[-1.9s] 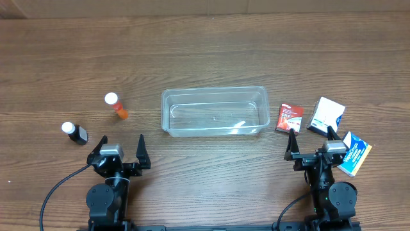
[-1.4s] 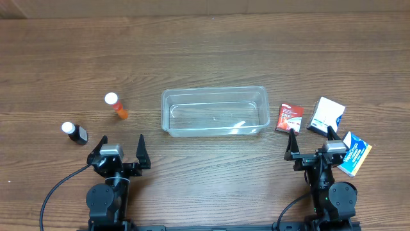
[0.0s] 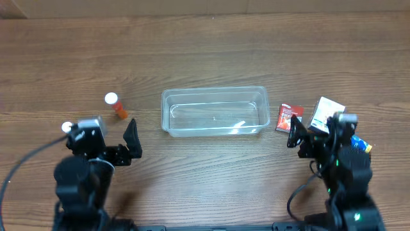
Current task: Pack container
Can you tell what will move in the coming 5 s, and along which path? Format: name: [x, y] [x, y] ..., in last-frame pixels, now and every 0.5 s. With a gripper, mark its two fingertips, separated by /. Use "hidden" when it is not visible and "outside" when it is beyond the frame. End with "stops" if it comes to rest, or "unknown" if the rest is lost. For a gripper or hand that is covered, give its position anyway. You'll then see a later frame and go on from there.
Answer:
orange tube with white cap: [117, 106] [117, 106] [117, 106] [117, 106] [117, 106] [117, 115] [131, 77] [183, 89] [174, 103] stops
robot's left gripper: [95, 124]/[133, 121] [90, 124]/[130, 119] [79, 113]/[116, 105] [94, 104]/[126, 98] [106, 101]/[119, 98] [111, 103]/[117, 102] [129, 63]/[135, 62] [182, 76]/[188, 78] [177, 93]/[183, 95] [174, 91]/[184, 94] [169, 93]/[181, 96]
robot's right gripper: [293, 116]/[327, 118] [283, 117]/[317, 121] [305, 107]/[336, 119] [303, 107]/[334, 119] stops

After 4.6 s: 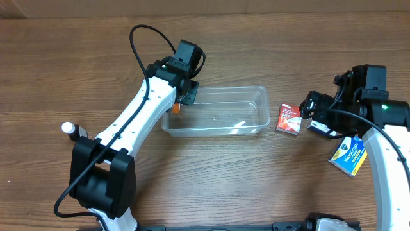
robot's left gripper: [173, 92]/[184, 95] [168, 93]/[180, 96] [163, 88]/[178, 92] [98, 94]/[130, 88] [42, 127]/[74, 104] [61, 137]/[90, 121] [73, 136]/[84, 130] [79, 132]/[87, 128] [152, 114]/[163, 112] [166, 114]/[176, 113] [169, 117]/[178, 116]

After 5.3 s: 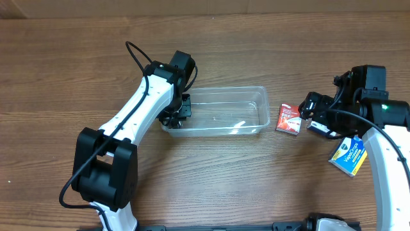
white bandage box: [327, 117] [327, 117] [327, 117] [327, 117] [327, 117] [327, 117] [327, 117] [320, 110] [308, 98] [296, 86] [239, 101]
robot's left gripper: [170, 120]/[178, 119] [167, 120]/[180, 119] [167, 115]/[180, 114] [165, 104]/[179, 103] [99, 98]/[140, 86] [67, 103]/[104, 84] stops
robot's right gripper: [300, 109]/[330, 121] [300, 109]/[330, 121] [300, 109]/[330, 121] [300, 109]/[330, 121] [316, 95]/[349, 108] [316, 99]/[345, 114] [309, 116]/[336, 128] [310, 119]/[332, 129] [312, 120]/[331, 129] [304, 88]/[329, 95] [242, 99]/[267, 96]

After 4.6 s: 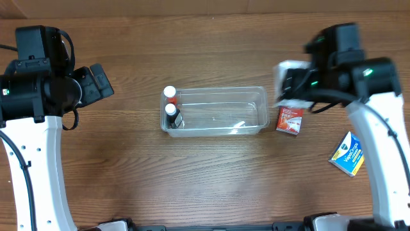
white bandage box: [293, 84] [226, 105] [199, 113] stops
blue VapoDrops box: [350, 153] [350, 153] [350, 153] [350, 153] [350, 154] [349, 156] [347, 153] [344, 130] [340, 107] [260, 99] [211, 99]
robot's right gripper: [283, 88]/[310, 90] [242, 98]/[267, 95] [242, 98]/[268, 95] [319, 83]/[350, 105] [367, 130]/[386, 160] [345, 142]/[365, 167] [339, 146]/[357, 169] [340, 148]/[356, 167] [348, 128]/[365, 147] [248, 99]/[270, 82] [204, 105]/[218, 84]

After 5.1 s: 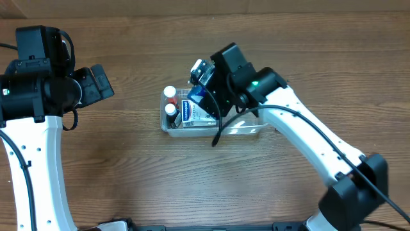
blue VapoDrops box: [206, 99] [197, 109] stops
small red box: hidden [290, 119] [290, 119] [290, 119] [290, 119] [290, 119] [290, 119] [290, 119] [290, 119] [290, 119] [276, 104]
robot's right gripper: [203, 107]/[216, 86] [195, 121]/[199, 97] [195, 121]/[197, 97] [196, 112]/[200, 93] [200, 106]/[200, 106] [199, 115]/[200, 114] [200, 100]/[211, 91] [297, 76]/[331, 85] [278, 112]/[307, 120] [281, 119]/[300, 124] [282, 119]/[301, 124]

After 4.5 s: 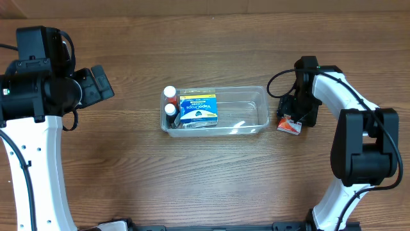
small red box: [290, 119] [276, 104] [263, 90] [238, 108] [238, 111] [234, 114] stops
robot's left gripper: [68, 103]/[106, 86] [68, 103]/[106, 86] [68, 103]/[106, 86] [68, 103]/[106, 86] [68, 103]/[106, 86] [68, 103]/[106, 86] [68, 103]/[106, 87] [87, 85]/[125, 77] [86, 90]/[125, 84] [88, 145]/[128, 142] [95, 157]/[133, 153]
robot's right gripper: [281, 119]/[300, 124] [282, 119]/[301, 124] [250, 85]/[273, 85] [229, 106]/[250, 106] [227, 109]/[248, 108] [222, 110]/[245, 107] [235, 72]/[269, 70] [312, 49]/[346, 62] [314, 70]/[349, 83] [312, 133]/[346, 146] [313, 133]/[346, 146]

